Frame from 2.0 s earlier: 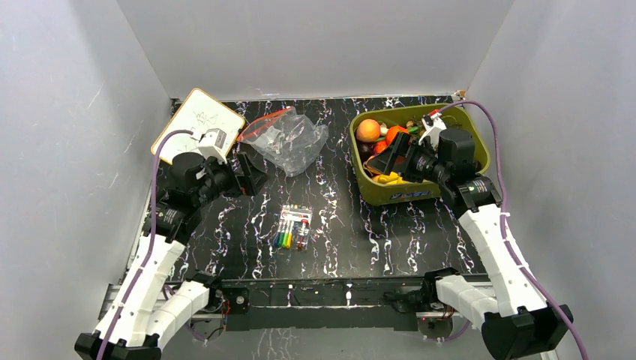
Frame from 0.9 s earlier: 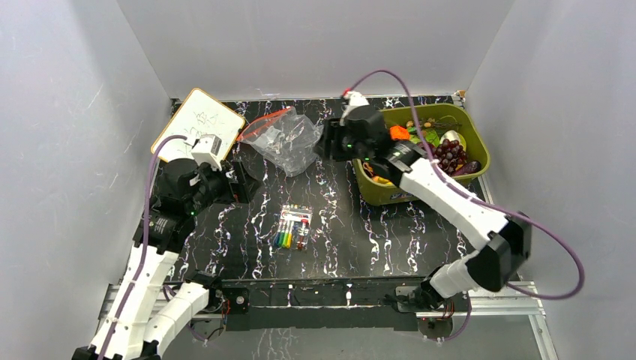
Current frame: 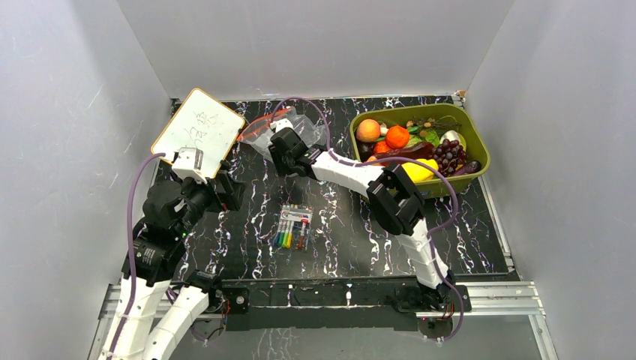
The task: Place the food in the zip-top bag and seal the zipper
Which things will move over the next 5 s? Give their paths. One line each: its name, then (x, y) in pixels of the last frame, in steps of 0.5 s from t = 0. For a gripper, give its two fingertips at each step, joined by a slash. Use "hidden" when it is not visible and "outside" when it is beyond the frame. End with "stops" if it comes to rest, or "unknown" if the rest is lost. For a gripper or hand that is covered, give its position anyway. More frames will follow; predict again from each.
clear zip-top bag with orange zipper: (285, 140) (284, 139) (283, 141) (282, 147) (279, 163) (279, 164) (279, 166) (278, 168) (267, 153) (252, 164) (247, 169)
robot's left gripper: (216, 180)/(245, 183) (215, 179)/(245, 181) (225, 181)/(252, 185) (229, 178)/(253, 186) (238, 176)/(261, 184) (236, 172)/(259, 181) (238, 172)/(257, 179) (255, 173)/(255, 173) (250, 165)/(250, 165) stops
robot's right gripper: (280, 168)/(289, 164) (282, 169)/(289, 166) (291, 174)/(291, 174) (295, 159)/(295, 159) (304, 155)/(304, 155) (311, 154)/(311, 154) (309, 157)/(309, 157) (315, 138)/(323, 133) (316, 143)/(332, 139) (264, 182)/(278, 174) (257, 195)/(268, 188)

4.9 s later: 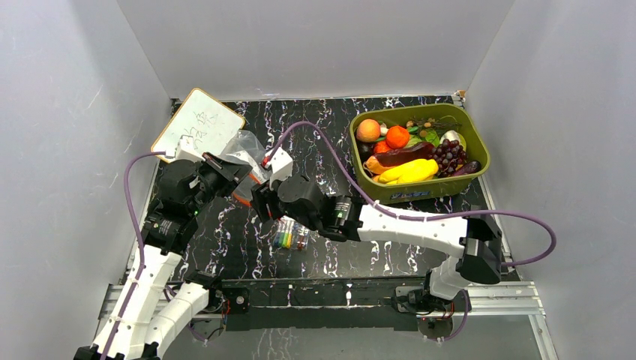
clear zip-top bag with orange zipper: (246, 169) (247, 171) (257, 157) (259, 160) (256, 164) (258, 168) (259, 174) stops
robot's left gripper: (250, 167)/(250, 167) (253, 168)/(253, 168) (227, 170)/(244, 159) (232, 175)/(250, 170) (242, 168)/(242, 168) (231, 159)/(231, 159) (242, 172)/(242, 172) (243, 180)/(243, 180) stops
robot's right gripper: (252, 201)/(267, 190) (261, 187)/(261, 187) (260, 167)/(260, 167) (256, 161)/(256, 161) (259, 165)/(259, 165) (293, 172)/(293, 172) (279, 174)/(295, 169) (317, 154)/(341, 148) (373, 133)/(398, 132) (385, 130)/(412, 130) (386, 132)/(411, 132)

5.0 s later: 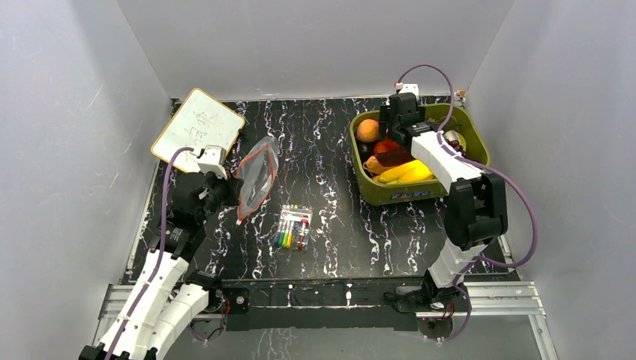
clear zip-top bag with orange zipper: (258, 177) (258, 177) (258, 177) (260, 180) (262, 181) (263, 180) (262, 183) (261, 187) (256, 192) stops
bright orange toy fruit: (397, 137) hidden hidden (401, 132) (360, 138) (299, 171) (279, 180) (273, 173) (281, 176) (292, 183) (285, 186)
robot's left gripper: (242, 180)/(242, 180) (242, 180)/(242, 180) (242, 181)/(242, 181) (243, 182)/(243, 182) (247, 182)/(247, 182) (250, 182)/(250, 182) (255, 182)/(255, 182) (261, 184)/(261, 184) (266, 184)/(266, 184) (270, 178)/(270, 178) (271, 178)/(271, 178)
robot's right gripper: (388, 131)/(409, 132) (391, 132)/(409, 132) (397, 132)/(417, 133) (387, 126)/(407, 126) (348, 135)/(366, 132) (287, 172)/(302, 166) (270, 178)/(287, 173) (264, 166)/(281, 166) (274, 176)/(291, 177) (286, 177)/(304, 179) (272, 180)/(295, 179)

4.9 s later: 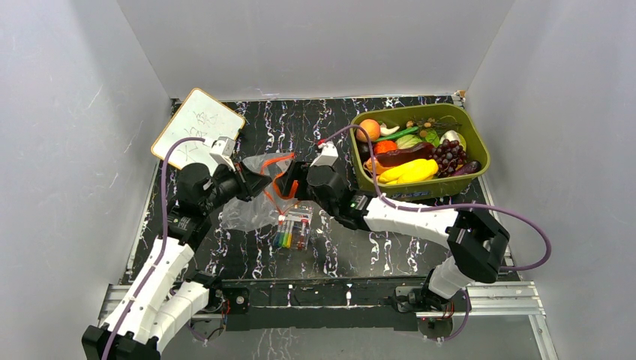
clear zip-top bag with orange zipper: (255, 193) (260, 192) (264, 192) (268, 191) (268, 191) (268, 191) (268, 191) (268, 191) (268, 190) stops
bright orange toy fruit: (286, 186) (277, 190) (267, 194) (258, 198) stops
toy peach: (368, 130) (368, 130) (368, 130) (368, 130) (368, 130) (368, 130) (369, 130) (373, 130) (369, 133) (352, 144) (334, 155)
robot's right gripper: (278, 180)/(297, 181) (277, 181)/(302, 174) (323, 148)/(342, 142) (362, 126)/(381, 124) (363, 122)/(386, 121) (359, 122)/(385, 122) (360, 129)/(382, 129) (365, 130)/(384, 130) (374, 129)/(394, 130) (358, 134)/(378, 135) (319, 158)/(337, 156)

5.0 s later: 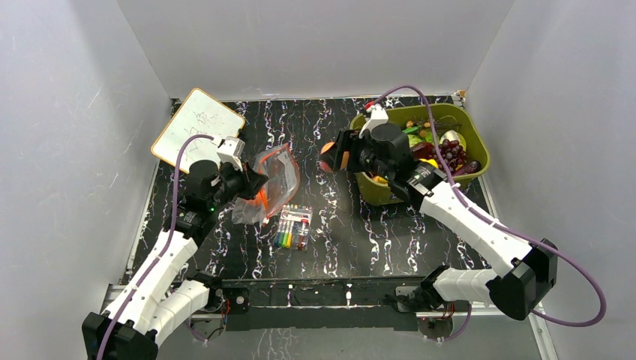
bright orange toy fruit: (256, 196) (256, 200) (257, 204) (264, 201) stops
toy peach: (333, 156) (300, 176) (281, 199) (275, 202) (277, 198) (278, 203) stops
robot's right gripper: (323, 156)/(341, 154) (284, 175)/(300, 172) (276, 188)/(293, 185) (272, 186)/(295, 181) (289, 181)/(310, 171) (346, 140)/(368, 140) (369, 138)/(387, 149) (375, 145)/(387, 158) (374, 150)/(383, 162) (377, 155)/(382, 161) (380, 155)/(383, 159)

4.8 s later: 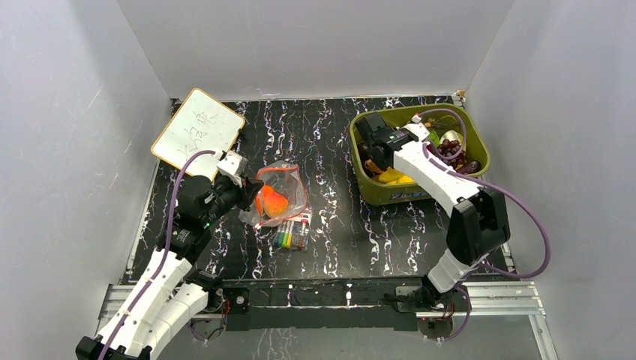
clear zip-top bag with orange zipper: (276, 195) (276, 195) (276, 195) (279, 187) (283, 171) (283, 174) (282, 176) (284, 179) (286, 183) (285, 175) (285, 168)
bright orange toy fruit: (268, 199) (268, 199) (268, 199) (270, 191) (275, 172) (276, 177) (276, 179) (280, 183) (282, 191) (280, 187) (278, 183)
toy peach: (276, 204) (276, 204) (276, 204) (279, 196) (283, 181) (285, 186) (285, 187) (288, 190) (289, 196) (287, 192) (284, 187)
maroon and orange toy papaya slice: (399, 156) (399, 147) (396, 136) (385, 132) (367, 132) (339, 146) (323, 179) (319, 184) (312, 176) (299, 168) (292, 162)
robot's left gripper: (263, 182)/(263, 182) (263, 182)/(263, 182) (264, 183)/(264, 183) (266, 178)/(266, 178) (267, 154)/(267, 154) (270, 156)/(270, 156) (271, 158)/(271, 158) (278, 163)/(278, 163) (284, 173)/(284, 173) stops
robot's right gripper: (380, 155)/(383, 159) (387, 147)/(390, 150) (389, 139)/(392, 141) (392, 142)/(395, 142) (374, 148)/(376, 148) (357, 162)/(359, 162) (348, 194)/(349, 194) (343, 187)/(344, 188) (327, 178)/(329, 179) (296, 167)/(298, 168) (285, 166)/(287, 166)

